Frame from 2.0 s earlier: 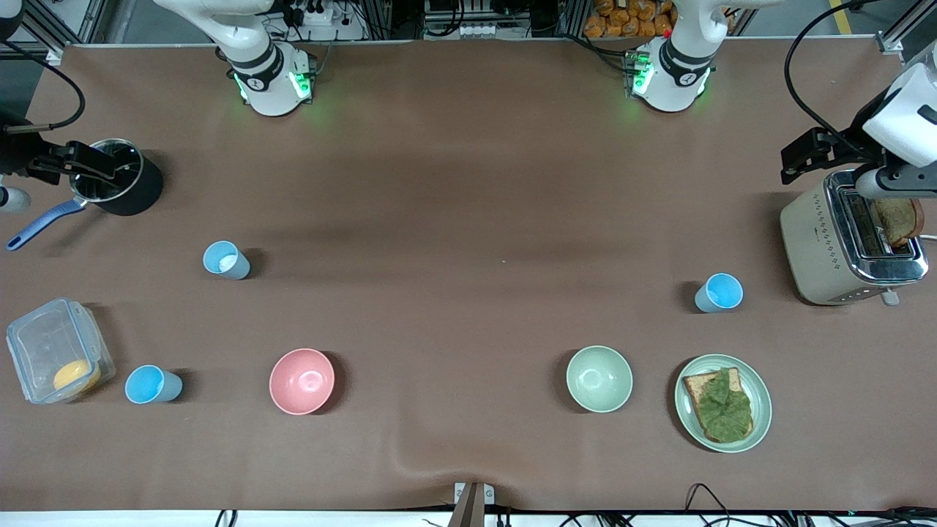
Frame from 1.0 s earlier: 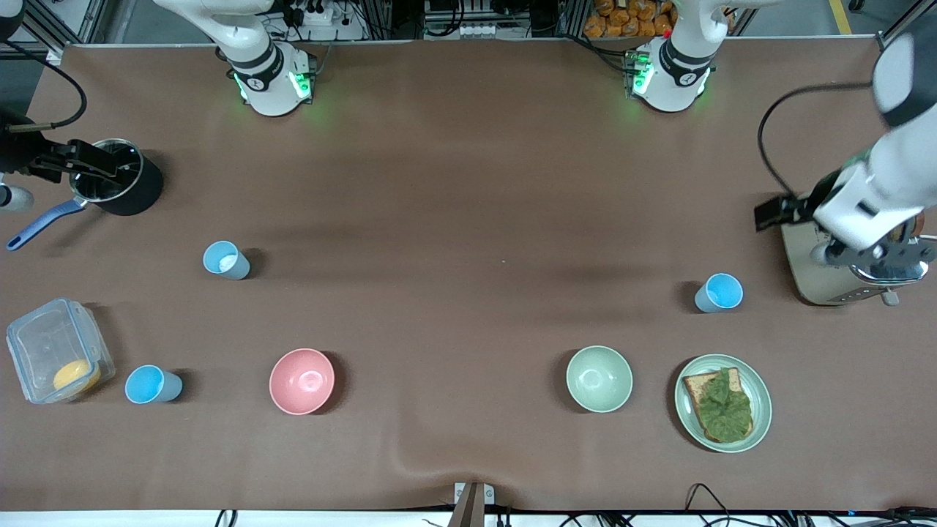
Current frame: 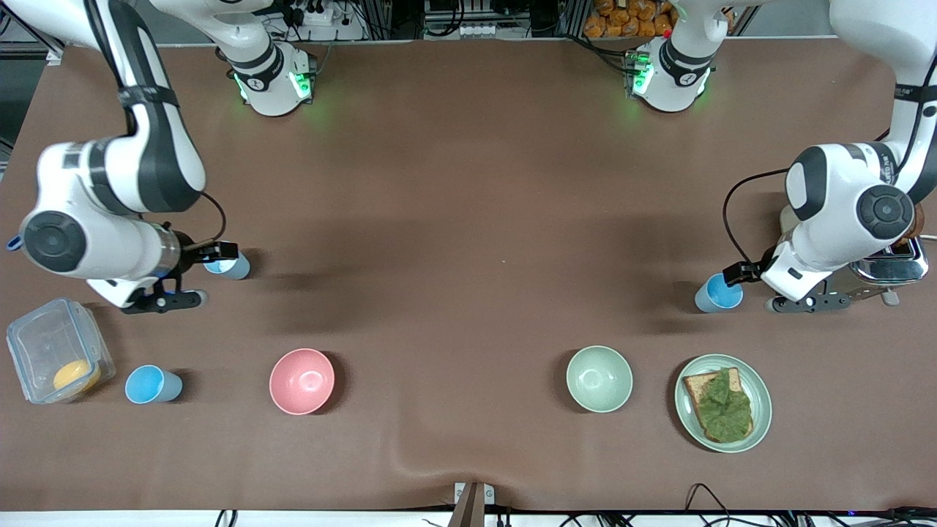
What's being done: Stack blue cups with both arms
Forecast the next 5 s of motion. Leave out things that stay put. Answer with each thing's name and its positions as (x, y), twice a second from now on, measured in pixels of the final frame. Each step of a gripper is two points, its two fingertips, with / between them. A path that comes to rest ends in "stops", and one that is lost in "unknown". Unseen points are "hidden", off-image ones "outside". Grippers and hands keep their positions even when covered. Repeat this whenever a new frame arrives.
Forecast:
blue cup: (225, 261) (225, 261) (225, 261) (227, 261) (237, 263) (321, 255) (385, 256) (407, 259) stops
blue cup: (719, 293) (719, 293) (719, 293) (717, 293) (720, 294) (712, 287) (659, 274) (605, 258) (553, 242) (502, 236) (450, 236)
robot's left gripper: (730, 284)/(774, 281) (722, 287)/(764, 284) (718, 293)/(756, 290) (728, 293)/(737, 292) (736, 296)/(737, 296) (730, 288)/(731, 288) (671, 278)/(672, 278) (625, 262)/(626, 262) (565, 241)/(566, 241) (531, 232)/(532, 232) (468, 230)/(470, 230)
robot's right gripper: (186, 259)/(232, 254) (205, 263)/(247, 259) (208, 265)/(247, 261) (225, 263)/(241, 261) (239, 264)/(240, 264) (328, 255)/(329, 255) (402, 255)/(403, 255) (417, 258)/(418, 258) (409, 258)/(431, 262) (381, 257)/(420, 266) (311, 264)/(355, 271)

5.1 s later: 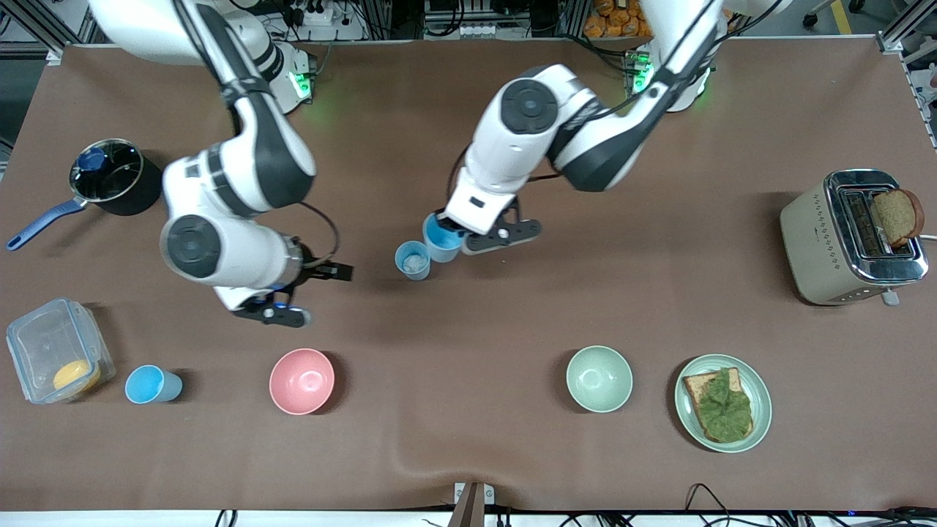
blue cup: (442, 236) (406, 239) (403, 243) (409, 246) (411, 253) stops
robot's left gripper: (457, 232)/(459, 232) (416, 235)/(417, 235) (418, 238)/(420, 238) (422, 240)/(423, 240) (419, 242)/(431, 240) (426, 261)/(469, 254) (526, 275)/(574, 263) (615, 264)/(670, 259) (696, 249)/(755, 248) (767, 228)/(828, 230) (782, 209)/(846, 212)
robot's right gripper: (300, 265)/(344, 272) (203, 259)/(250, 264) (113, 238)/(165, 243) (68, 222)/(123, 226) stops

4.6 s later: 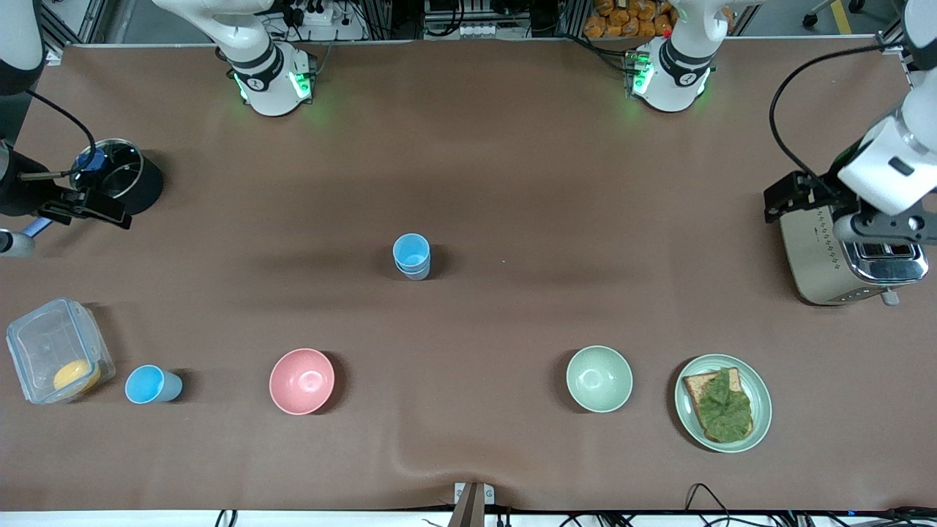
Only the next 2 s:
robot's left gripper: (769, 219)/(832, 221) (787, 209)/(851, 212) (789, 205)/(851, 207) (789, 196)/(851, 195) unknown

